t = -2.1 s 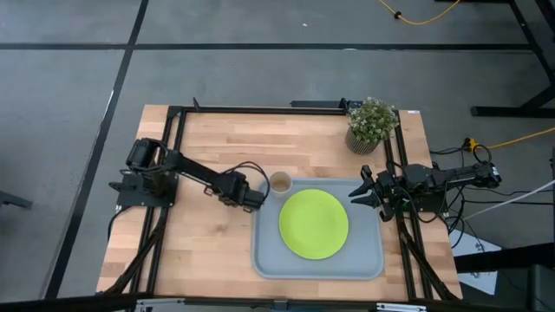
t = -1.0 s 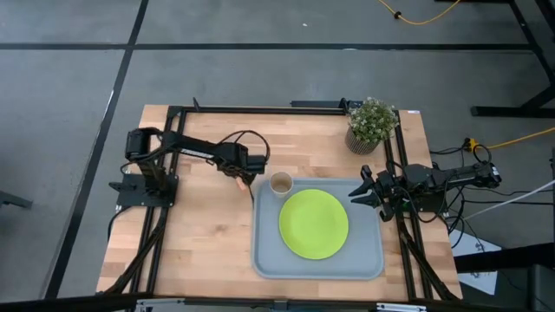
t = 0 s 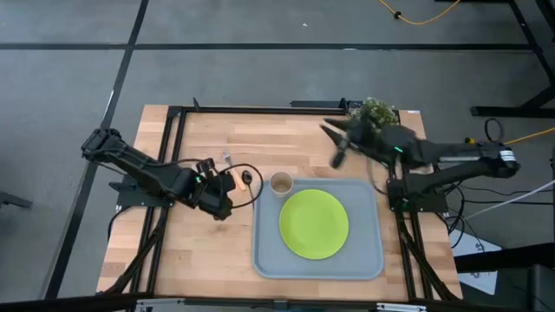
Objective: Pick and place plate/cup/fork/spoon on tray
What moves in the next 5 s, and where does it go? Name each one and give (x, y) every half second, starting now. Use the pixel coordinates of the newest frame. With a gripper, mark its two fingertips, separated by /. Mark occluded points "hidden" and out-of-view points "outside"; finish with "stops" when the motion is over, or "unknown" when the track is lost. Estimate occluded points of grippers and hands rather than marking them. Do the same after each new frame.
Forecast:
robot's left gripper: (228, 185)/(228, 185) (214, 206)/(214, 206) (202, 227)/(202, 227) (199, 232)/(199, 232) stops
robot's right gripper: (320, 123)/(323, 118) (258, 120)/(260, 115) (244, 153)/(246, 149) (235, 161)/(237, 157) (229, 163)/(231, 159) (232, 167)/(234, 164) (228, 169)/(230, 165) (230, 167)/(232, 163) (235, 153)/(238, 149) (243, 150)/(246, 147) (247, 154)/(250, 151)

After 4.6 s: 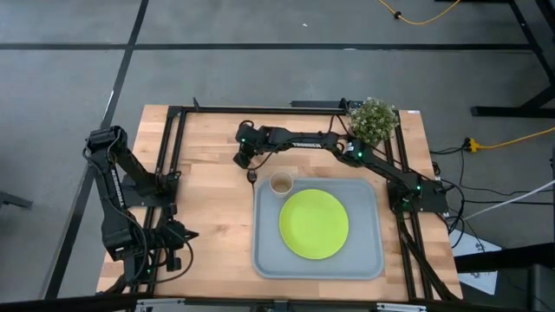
fork with orange handle: hidden hidden (238, 156) hidden (316, 178) hidden hidden hidden (356, 223) stops
robot's left gripper: (199, 234)/(199, 234) (199, 235)/(199, 235) (200, 236)/(200, 236) (200, 236)/(200, 236) (200, 238)/(200, 238) (196, 241)/(196, 241) (196, 241)/(196, 241) (198, 240)/(198, 240) (203, 235)/(203, 235) (229, 202)/(229, 202) (237, 192)/(237, 192)
robot's right gripper: (244, 151)/(247, 148) (247, 154)/(249, 152) (238, 153)/(239, 151) (276, 143)/(277, 141) (318, 178)/(321, 176) (354, 212)/(356, 213) (353, 220)/(356, 220) (353, 220)/(362, 220) (329, 192)/(337, 189) (325, 192)/(333, 187) (330, 201)/(338, 195)

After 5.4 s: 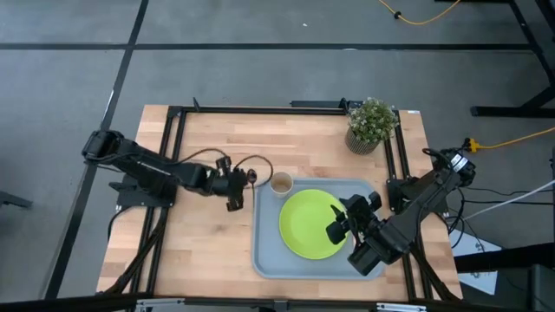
dark metal spoon: (252, 190) (252, 190) (252, 190) (252, 190) (252, 190) (250, 192) (239, 199) (231, 205) stops
robot's left gripper: (244, 183)/(244, 183) (248, 180)/(248, 180) (252, 185)/(252, 185) (255, 185)/(255, 185) (256, 188)/(256, 188) (257, 191)/(257, 191) (246, 196)/(246, 196) (238, 202)/(238, 202) (242, 206)/(242, 206) (251, 199)/(251, 199) (265, 184)/(265, 184)
robot's right gripper: (332, 206)/(340, 200) (332, 209)/(339, 203) (332, 209)/(339, 203) (332, 209)/(339, 203) (332, 209)/(339, 203) (332, 209)/(339, 203) (332, 209)/(339, 204) (331, 209)/(339, 204) (349, 234)/(356, 227) (355, 249)/(361, 241) (345, 234)/(350, 224)

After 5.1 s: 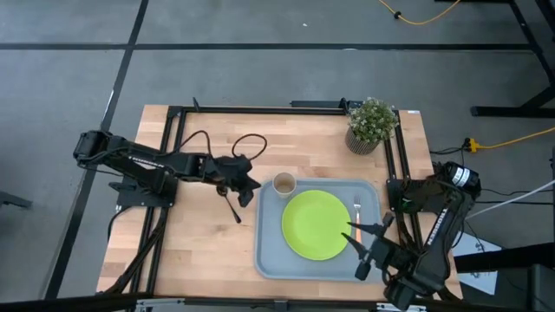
dark metal spoon: (230, 205) (230, 205) hidden hidden hidden hidden hidden hidden hidden (217, 206) (217, 206)
robot's left gripper: (262, 186)/(262, 186) (253, 200)/(253, 200) (251, 210)/(251, 210) (251, 208)/(251, 208) (249, 205)/(249, 205) (241, 212)/(241, 212) (236, 223)/(236, 223) (227, 210)/(227, 210) (215, 208)/(216, 209) (218, 202)/(220, 203) (219, 199)/(223, 202)
robot's right gripper: (342, 232)/(347, 222) (334, 200)/(340, 191) (344, 176)/(351, 169) (311, 200)/(314, 191) (311, 185)/(313, 176) (316, 181)/(318, 172) (316, 181)/(318, 172) (316, 181)/(318, 173) (317, 182)/(318, 174) (317, 185)/(318, 177) (316, 188)/(317, 179)

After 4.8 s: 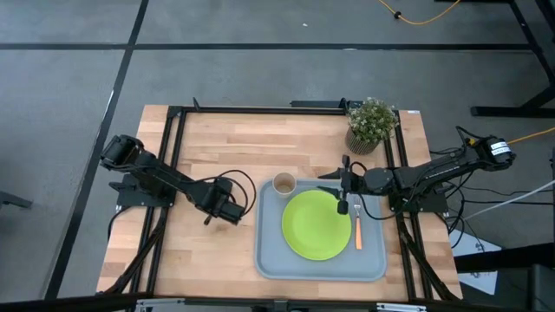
dark metal spoon: (217, 206) (217, 206) (217, 206) (221, 208) (226, 210) (241, 217) (263, 229) (273, 230) stops
robot's left gripper: (218, 200)/(222, 202) (219, 199)/(223, 202) (218, 201)/(221, 203) (217, 204)/(221, 207) (222, 206)/(222, 206) (246, 212)/(246, 212) (269, 226)/(270, 226) (273, 229)/(274, 229) (273, 224)/(276, 225) (277, 219)/(280, 220) (266, 182)/(268, 185)
robot's right gripper: (316, 187)/(317, 178) (316, 190)/(317, 181) (317, 194)/(317, 185) (317, 194)/(317, 185) (322, 201)/(320, 192) (344, 223)/(339, 214) (352, 234)/(346, 225) stops

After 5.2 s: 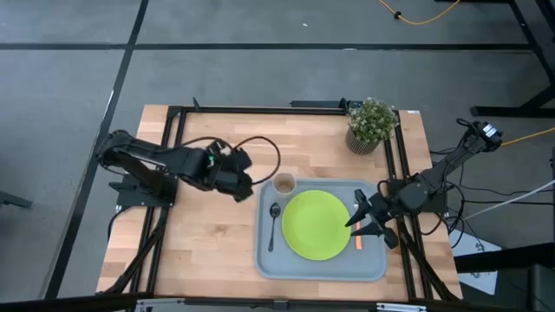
robot's left gripper: (245, 165)/(247, 168) (219, 168)/(221, 170) (224, 175)/(225, 177) (225, 181)/(225, 184) stops
robot's right gripper: (351, 235)/(346, 227) (351, 235)/(346, 227) (351, 235)/(345, 227) (350, 235)/(345, 226) (345, 225)/(341, 216) (339, 210)/(339, 201) (344, 208)/(345, 201) (339, 205)/(339, 198) (347, 208)/(349, 203) (358, 203)/(361, 197) (356, 212)/(360, 207)

